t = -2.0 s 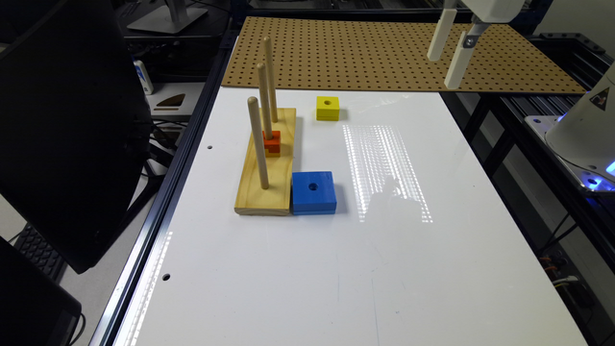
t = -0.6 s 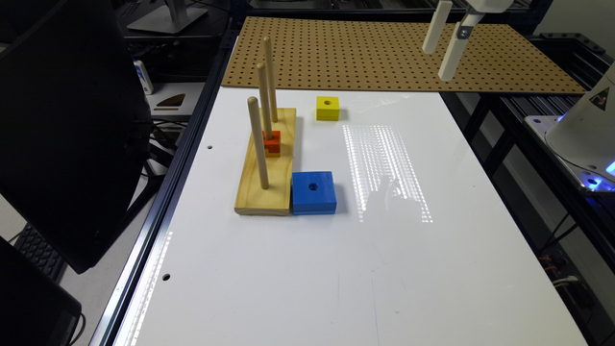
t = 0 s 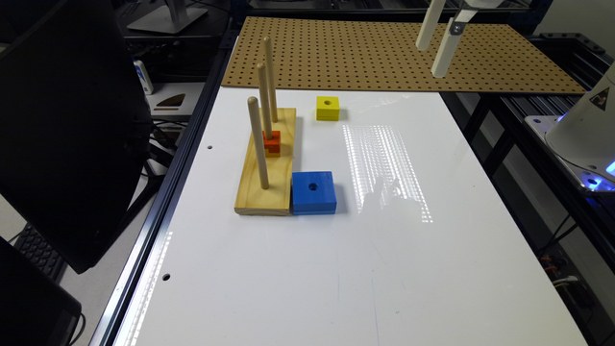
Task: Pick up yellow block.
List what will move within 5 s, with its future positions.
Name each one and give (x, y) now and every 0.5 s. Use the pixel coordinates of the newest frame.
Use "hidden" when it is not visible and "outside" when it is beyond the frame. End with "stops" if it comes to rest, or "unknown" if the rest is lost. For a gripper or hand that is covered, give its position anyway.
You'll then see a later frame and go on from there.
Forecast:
gripper: (426, 57) (406, 61) (392, 61) (385, 60) (372, 54) (358, 57) (356, 49) (348, 47) (336, 48) (338, 41) (338, 41)

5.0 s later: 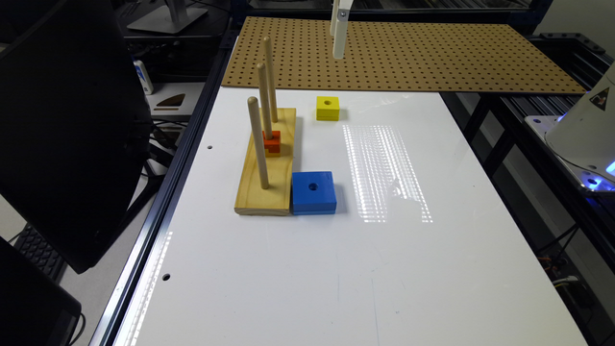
gripper: (338, 41) (337, 58) (337, 65) (334, 77) (333, 91) (333, 97) (332, 98) (330, 97) (330, 105) stops

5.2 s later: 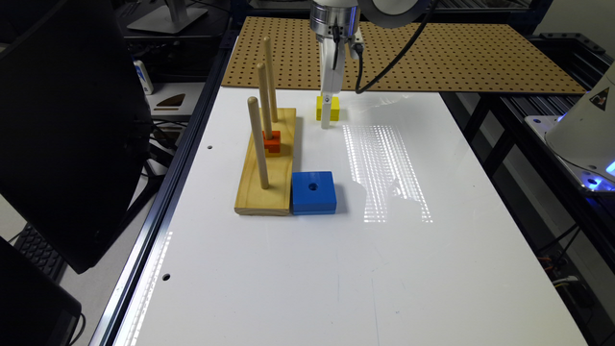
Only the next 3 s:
yellow block: (328, 109) (328, 109) (328, 110) (328, 100) (329, 86) (332, 65) (334, 52)
gripper: (326, 108) (324, 108) (324, 108) (323, 104) (324, 85) (326, 72) (330, 44)

